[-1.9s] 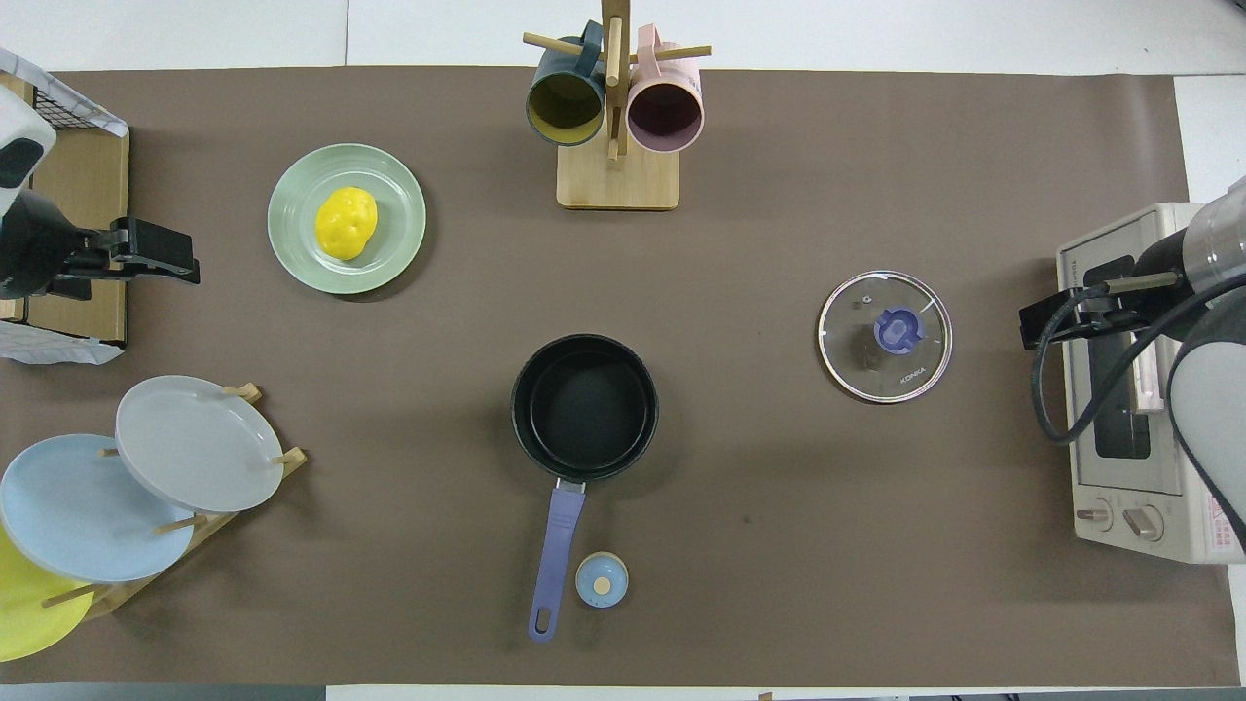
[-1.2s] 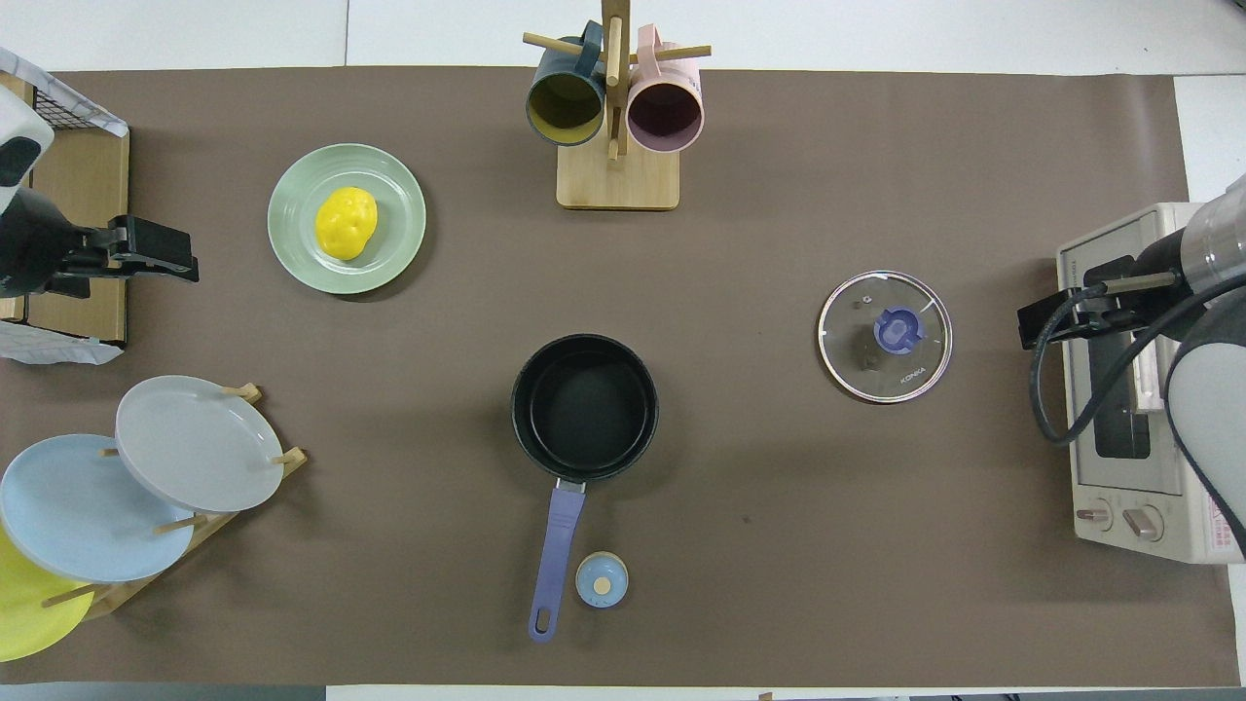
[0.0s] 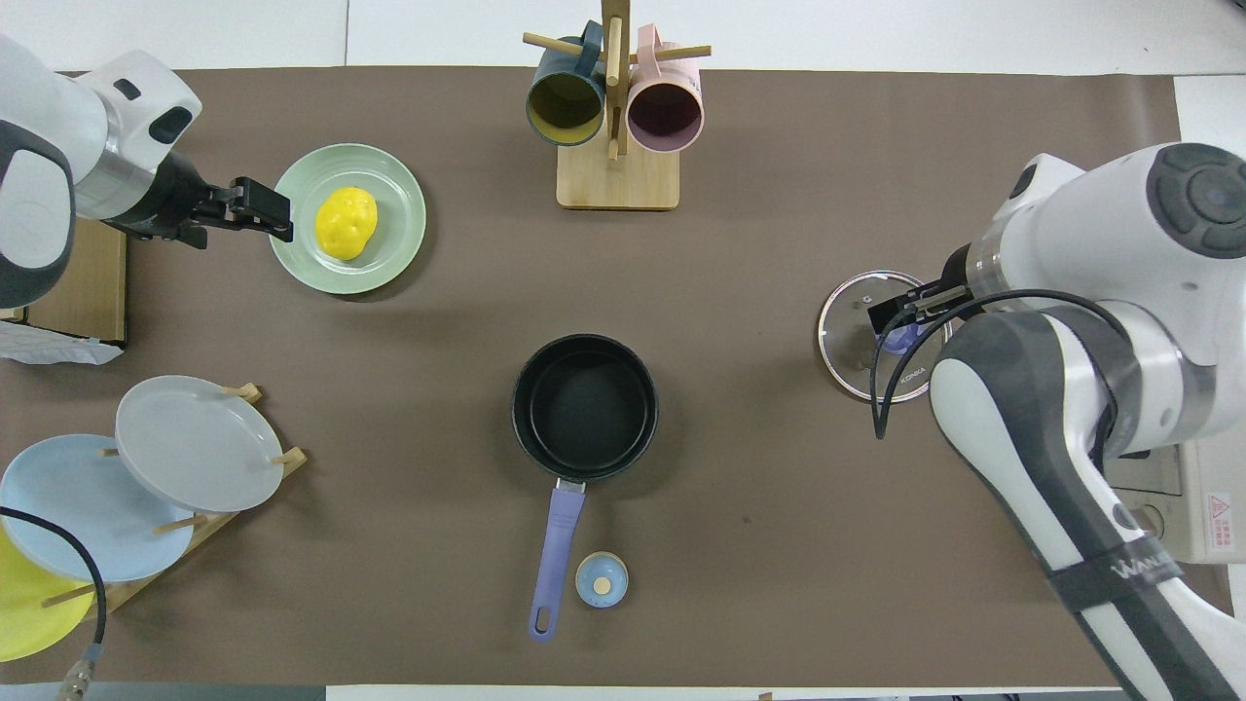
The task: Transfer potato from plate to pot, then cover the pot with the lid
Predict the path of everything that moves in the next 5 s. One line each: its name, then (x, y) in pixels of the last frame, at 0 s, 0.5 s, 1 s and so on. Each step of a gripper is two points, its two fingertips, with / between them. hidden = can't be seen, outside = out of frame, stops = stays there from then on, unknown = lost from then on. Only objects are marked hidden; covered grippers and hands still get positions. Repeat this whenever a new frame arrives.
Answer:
yellow potato: (347, 222) (347, 222) (347, 222) (347, 222) (347, 222) (347, 222) (343, 223) (332, 226) (322, 249) (417, 351) (543, 415)
glass lid with blue knob: (884, 337) (884, 337) (884, 337) (884, 337) (884, 337) (884, 337) (884, 337) (884, 337) (889, 334) (922, 313) (951, 313)
robot's left gripper: (281, 229)/(200, 236) (311, 226)/(237, 226) (352, 233)/(283, 228) (364, 218)/(298, 210) (366, 206)/(299, 190) (381, 216)/(316, 198) (377, 219)/(323, 204) (363, 209)/(316, 198) (342, 225)/(287, 222) (442, 318)/(379, 323) (577, 386)/(519, 396)
robot's right gripper: (959, 293)/(882, 317) (927, 315)/(859, 340) (925, 322)/(860, 344) (922, 320)/(860, 341) (919, 318)/(861, 337) (919, 320)/(863, 337) (915, 321)/(865, 336) (911, 322)/(867, 336) (912, 319)/(867, 334) (951, 288)/(897, 310) (1000, 286)/(940, 309)

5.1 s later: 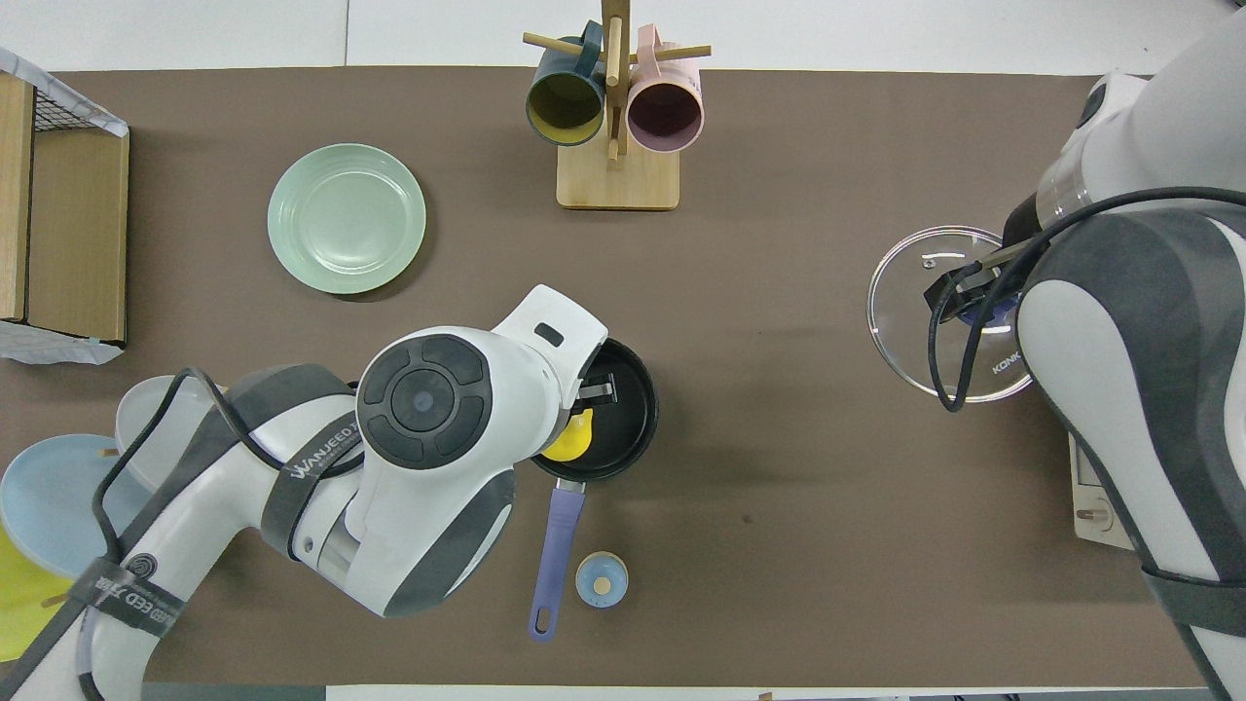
glass lid with blue knob: (956, 313) (956, 315) (956, 315) (956, 315) (956, 315) (956, 315) (956, 315) (956, 315) (816, 347) (671, 380) (603, 395)
robot's left gripper: (586, 391)/(529, 401) (589, 395)/(536, 406) (593, 395)/(543, 406) (603, 404)/(555, 414) (607, 414)/(560, 423) (608, 415)/(560, 422) (612, 412)/(557, 420) (577, 375)/(501, 388) (433, 346)/(340, 356) (317, 337)/(226, 336) (220, 326)/(130, 322)
robot's right gripper: (999, 286)/(939, 309) (999, 288)/(938, 310) (998, 289)/(938, 310) (998, 289)/(938, 310) (998, 289)/(938, 310) (998, 289)/(938, 310) (998, 289)/(938, 310) (998, 289)/(938, 310) (901, 282)/(840, 302) (634, 360)/(577, 376) (624, 377)/(570, 389)

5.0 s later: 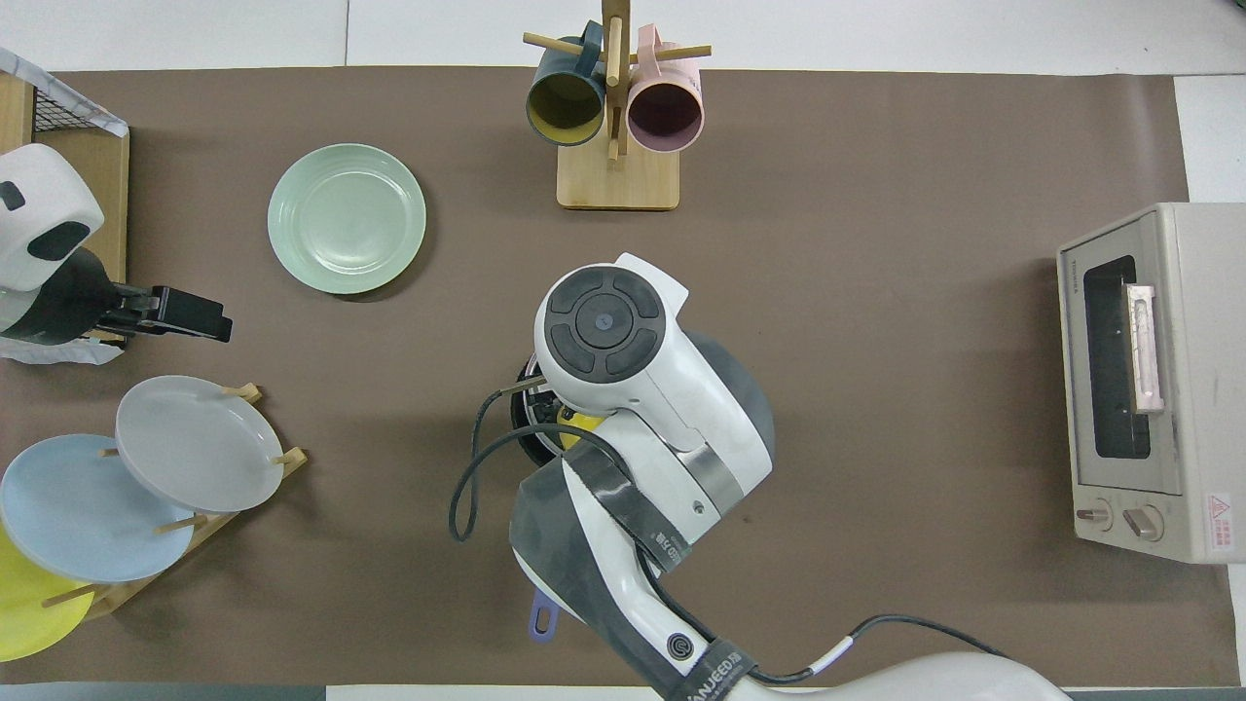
robot's left gripper: (218, 326)/(129, 322) (202, 316)/(112, 313) (198, 307)/(107, 304) (188, 305)/(91, 307) (145, 317)/(34, 315) (149, 321)/(36, 321) (140, 319)/(27, 320) (166, 311)/(59, 312) stops
robot's right gripper: (624, 377)/(570, 390) (603, 401)/(551, 415) (609, 395)/(557, 410) (605, 394)/(553, 407) (605, 394)/(553, 407) (607, 394)/(555, 407) (622, 395)/(557, 409) (632, 395)/(558, 411) (647, 387)/(564, 403) (781, 348)/(683, 358) (1013, 327)/(904, 333)

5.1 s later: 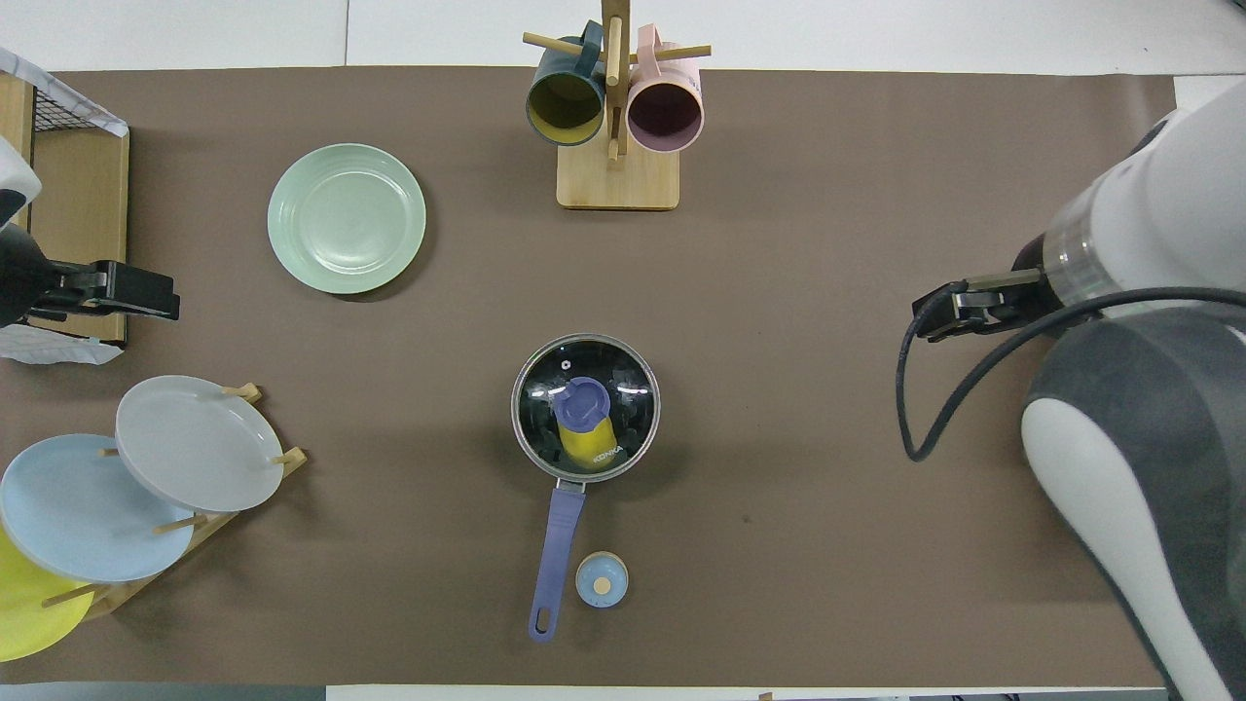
robot's right gripper: (1036, 321)/(928, 329) (1078, 313)/(973, 324) (1117, 314)/(1011, 318) (1112, 314)/(1006, 320) (1117, 314)/(1011, 319) (1149, 306)/(1042, 307) stops

